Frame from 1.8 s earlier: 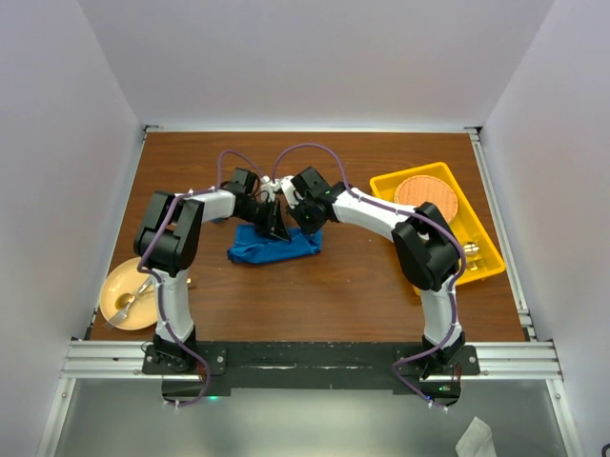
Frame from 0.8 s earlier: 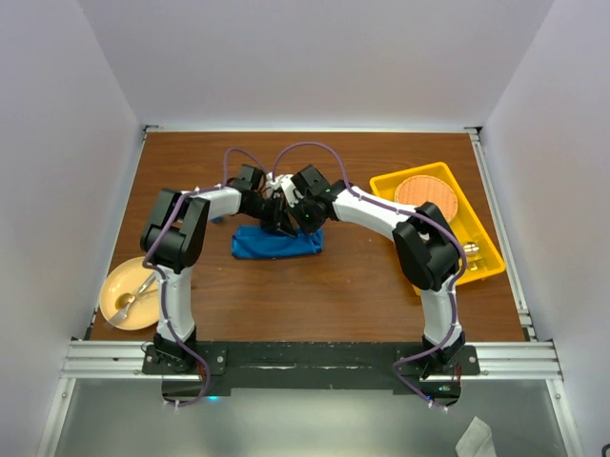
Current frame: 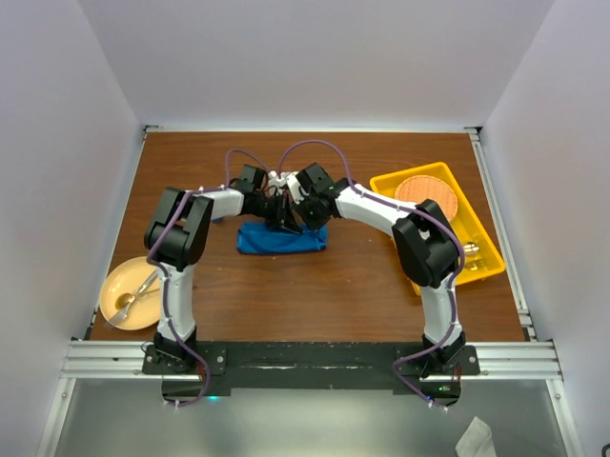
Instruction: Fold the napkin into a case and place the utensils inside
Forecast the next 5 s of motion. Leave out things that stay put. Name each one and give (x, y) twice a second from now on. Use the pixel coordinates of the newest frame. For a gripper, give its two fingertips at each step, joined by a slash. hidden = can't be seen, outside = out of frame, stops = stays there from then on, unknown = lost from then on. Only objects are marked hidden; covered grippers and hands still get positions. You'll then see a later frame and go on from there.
robot's right gripper: (310, 228)/(310, 228) (311, 229)/(311, 229) (312, 229)/(312, 229) (313, 228)/(313, 228) (312, 227)/(312, 227) (313, 224)/(313, 224) (311, 225)/(314, 222) (310, 228)/(317, 218) (313, 224)/(313, 224) (313, 223)/(313, 223) (307, 222)/(313, 214)

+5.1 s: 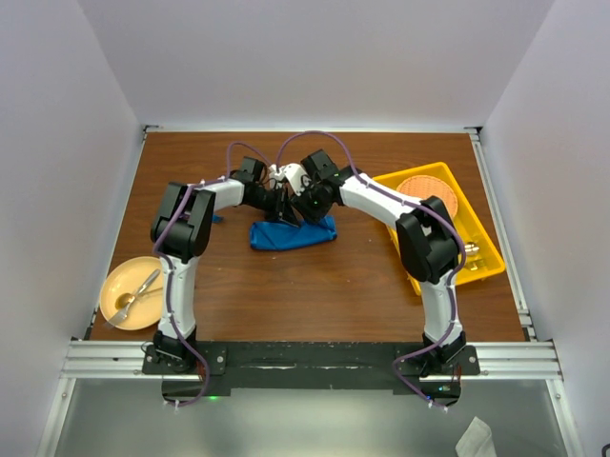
robot's left gripper: (300, 226)/(300, 226) (300, 225)/(300, 225) (300, 225)/(300, 225) (292, 219)/(294, 219) (286, 222)/(286, 222) (284, 218)/(285, 218) (257, 189)/(257, 189) (287, 218)/(287, 218) (285, 232)/(285, 232) stops
robot's right gripper: (307, 222)/(313, 214) (303, 223)/(308, 215) (306, 223)/(307, 221) (306, 219)/(306, 219) (306, 219)/(306, 219) (306, 217)/(306, 217) (307, 216)/(307, 216) (310, 216)/(310, 216) (309, 220)/(314, 212) (326, 219)/(328, 216) (325, 231)/(328, 229)

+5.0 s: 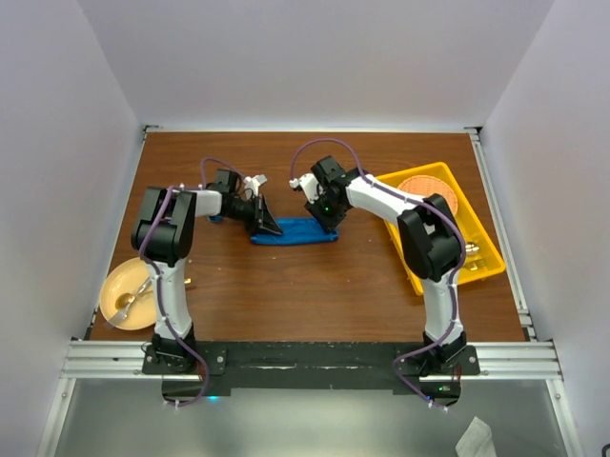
blue cloth napkin: (294, 231) (293, 233) (292, 234) (292, 234) (292, 235) (291, 235) (291, 236) (291, 236) (291, 238) (288, 241) (287, 244)
robot's left gripper: (282, 233)/(282, 233) (280, 236)/(280, 236) (280, 236)/(280, 236) (279, 228)/(280, 227) (282, 242)/(282, 242) (275, 202)/(281, 203) (281, 210)/(285, 214) (285, 226)/(286, 227) (285, 229)/(285, 229) (283, 233)/(283, 233) (282, 233)/(282, 233)
robot's right gripper: (325, 231)/(328, 228) (304, 225)/(308, 222) (303, 242)/(306, 242) (307, 242)/(309, 242) (308, 242)/(310, 243) (308, 242)/(309, 243) (308, 242)/(310, 243) (308, 242)/(310, 243) (306, 230)/(311, 231) (312, 187)/(328, 176) (309, 222)/(318, 215)

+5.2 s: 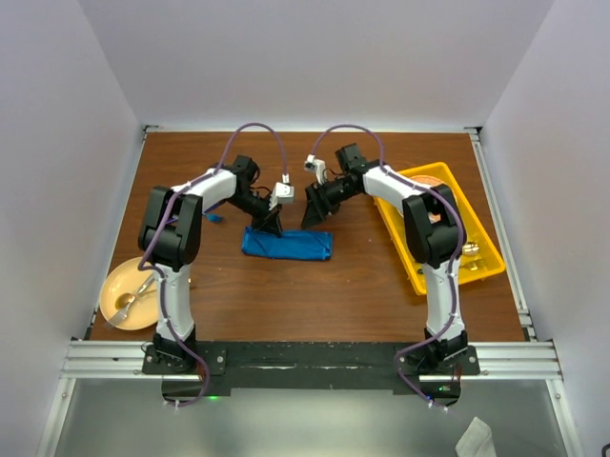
blue cloth napkin: (287, 245) (289, 245) (289, 245) (292, 225) (290, 228) (287, 242) (282, 264) (282, 269) stops
robot's left gripper: (283, 235)/(283, 235) (285, 234)/(285, 234) (285, 231)/(284, 235) (242, 179)/(253, 197) (221, 187)/(238, 200) (217, 209)/(236, 220) (213, 214)/(233, 226) (226, 238)/(229, 241) (249, 254)/(249, 254) (247, 272)/(247, 272) (253, 238)/(254, 239)
robot's right gripper: (301, 227)/(310, 220) (294, 237)/(299, 233) (296, 234)/(296, 234) (298, 220)/(298, 220) (295, 226)/(295, 226) (291, 244)/(291, 244) (288, 277)/(287, 274) (283, 287)/(278, 265) (311, 264)/(311, 252) (318, 286)/(316, 275) (306, 305)/(301, 285)

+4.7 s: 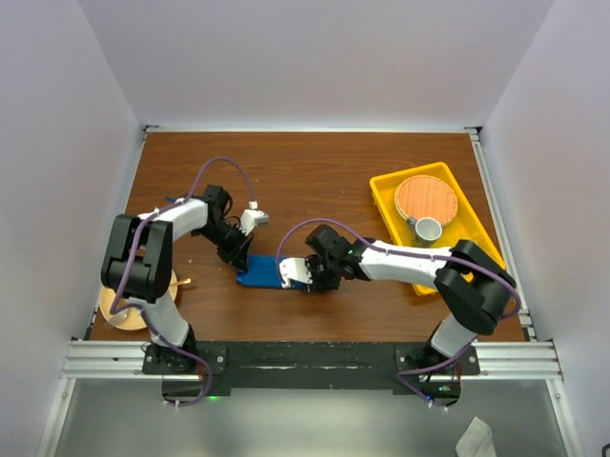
blue cloth napkin: (281, 272) (279, 267) (278, 261) (284, 255) (291, 250) (295, 247) stops
robot's left gripper: (247, 270)/(247, 270) (250, 228)/(252, 230) (236, 256)/(239, 263) (272, 225)/(275, 234) (234, 167)/(248, 191) (179, 170)/(183, 187) (201, 200)/(199, 206) (204, 220)/(201, 225) (205, 209)/(202, 214) (208, 211)/(205, 216) (210, 215)/(209, 216)
robot's right gripper: (317, 288)/(315, 277) (300, 292)/(297, 269) (323, 282)/(325, 255) (330, 275)/(334, 248) (321, 235)/(331, 208) (320, 208)/(334, 183) (326, 211)/(341, 186) (327, 214)/(342, 191) stops

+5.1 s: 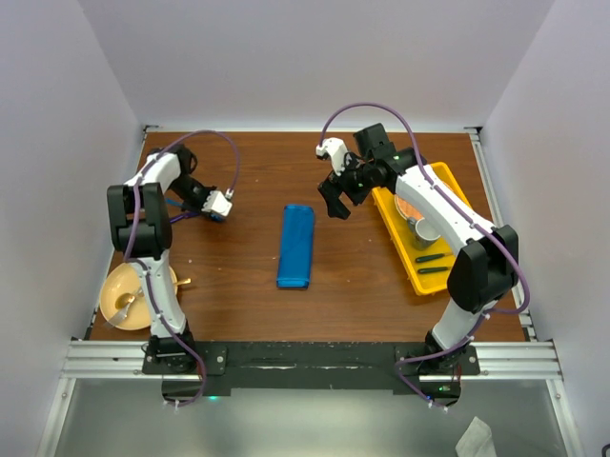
blue metallic fork: (197, 211) (203, 204) (226, 196) (230, 205) (231, 209) (241, 193) (274, 191) (291, 210) (287, 224) (288, 228) (290, 228)
robot's left gripper: (210, 216)/(209, 216) (216, 211)/(216, 211) (240, 187)/(240, 187) (238, 200)/(238, 200) (238, 198)/(241, 199) (242, 191)/(242, 191) (285, 164)/(285, 164) (293, 191)/(293, 191) (288, 206)/(288, 206) (290, 211)/(290, 211) (293, 204)/(293, 204)
robot's right gripper: (330, 214)/(346, 191) (329, 214)/(346, 191) (329, 212)/(346, 189) (333, 212)/(351, 189) (335, 213)/(353, 189) (338, 219)/(356, 195) (349, 231)/(367, 206) (356, 228)/(376, 203) (358, 232)/(379, 208) (360, 233)/(381, 208) (362, 235)/(383, 211)

